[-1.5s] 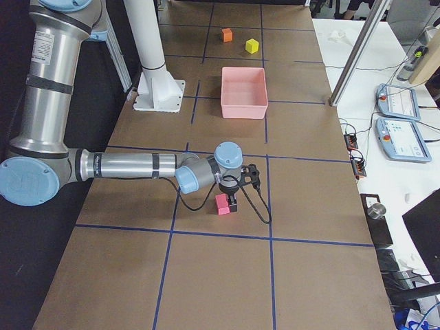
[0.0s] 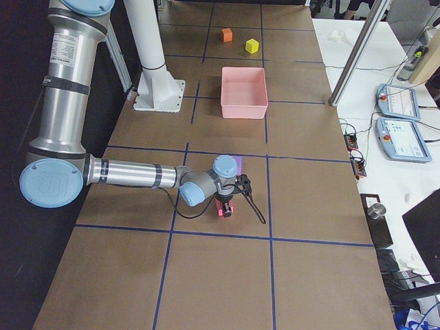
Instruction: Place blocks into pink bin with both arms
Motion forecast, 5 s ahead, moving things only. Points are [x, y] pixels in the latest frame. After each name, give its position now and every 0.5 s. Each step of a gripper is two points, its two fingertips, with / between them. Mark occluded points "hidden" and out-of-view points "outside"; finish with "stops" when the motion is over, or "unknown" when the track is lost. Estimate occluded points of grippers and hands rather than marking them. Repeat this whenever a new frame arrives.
red-pink block: [224, 207] [234, 183] [239, 139] [239, 104] [235, 102] stops
robot's left gripper: outside outside outside outside outside [256, 1]/[251, 6] [258, 25]/[250, 29] [259, 36]/[250, 40] [257, 40]/[248, 43] [254, 44]/[245, 48] [252, 47]/[246, 50]
robot's right gripper: [221, 199]/[225, 213] [228, 184]/[232, 196] [241, 132]/[242, 142] [237, 93]/[236, 102] [233, 87]/[231, 97] [239, 85]/[237, 96] [246, 93]/[246, 105] [248, 98]/[249, 111] [247, 100]/[248, 113] stops

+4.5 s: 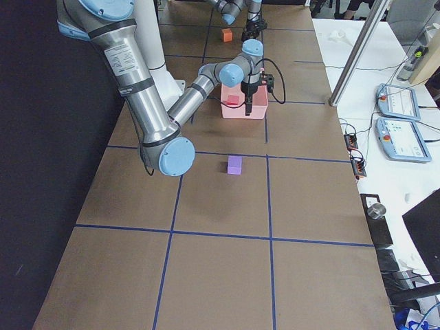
purple block: [234, 165] [234, 165] [234, 165] [234, 165] [234, 165] [234, 165] [234, 165] [234, 165] [237, 159] [244, 142] [249, 119]
yellow block: hidden hidden [255, 45] [250, 54] [243, 67] [236, 80] stops
robot's left gripper: [254, 44]/[245, 47] [252, 47]/[246, 50] [254, 46]/[250, 48] [258, 44]/[255, 47] [248, 54]/[246, 58] [242, 57]/[239, 65] [242, 58]/[239, 65] [242, 58]/[239, 65] [242, 57]/[239, 65] [242, 55]/[238, 62] [244, 43]/[237, 50]
robot's right gripper: [247, 102]/[247, 115] [248, 103]/[249, 116] [251, 111]/[254, 125] [248, 131]/[254, 146] [237, 147]/[243, 162] [238, 151]/[241, 167] [238, 149]/[240, 165] [236, 155]/[237, 170] [233, 161]/[234, 173] [239, 145]/[240, 155] [250, 112]/[250, 121]

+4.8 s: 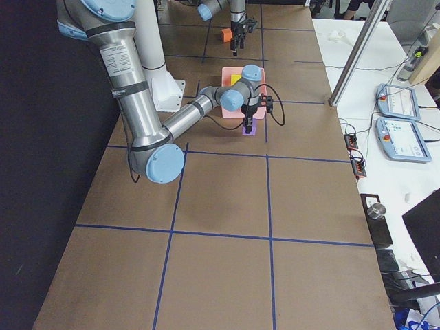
purple block: [249, 126] [248, 108] [247, 91] [245, 99] stops
robot's left gripper: [243, 49]/[237, 56] [246, 31]/[238, 38] [245, 20]/[236, 25] [238, 19]/[230, 24] [230, 17]/[229, 23] [227, 19]/[229, 25] [226, 24]/[227, 31] [226, 29]/[228, 35] [227, 32]/[228, 38] [226, 35]/[227, 40] [228, 37]/[228, 40]
robot's right gripper: [247, 124]/[248, 133] [251, 98]/[250, 107] [247, 89]/[246, 97] [246, 86]/[244, 98] [245, 88]/[243, 100] [244, 90]/[242, 102] [243, 92]/[241, 104] [243, 93]/[241, 105] stops

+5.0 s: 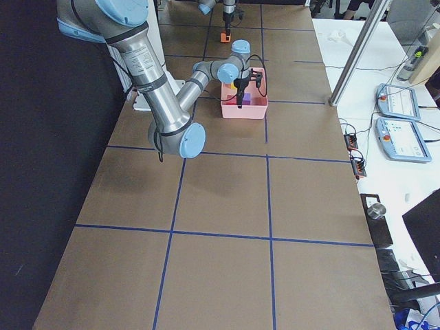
orange block: [225, 37] [234, 41] [247, 46] [246, 59] [250, 73] [255, 87] [256, 91] stops
robot's left gripper: [227, 36]/[228, 40] [236, 40]/[236, 43] [249, 47]/[249, 51] [248, 60]/[249, 64] [246, 69]/[249, 76] [244, 61]/[246, 69] [250, 37]/[247, 44] [255, 9]/[250, 15] outside outside outside
robot's right gripper: [242, 96]/[240, 107] [243, 95]/[241, 107] [251, 108]/[253, 121] [250, 135]/[256, 151] [244, 151]/[251, 168] [238, 162]/[246, 180] [221, 190]/[230, 210] [207, 207]/[213, 231] [208, 208]/[211, 232] stops

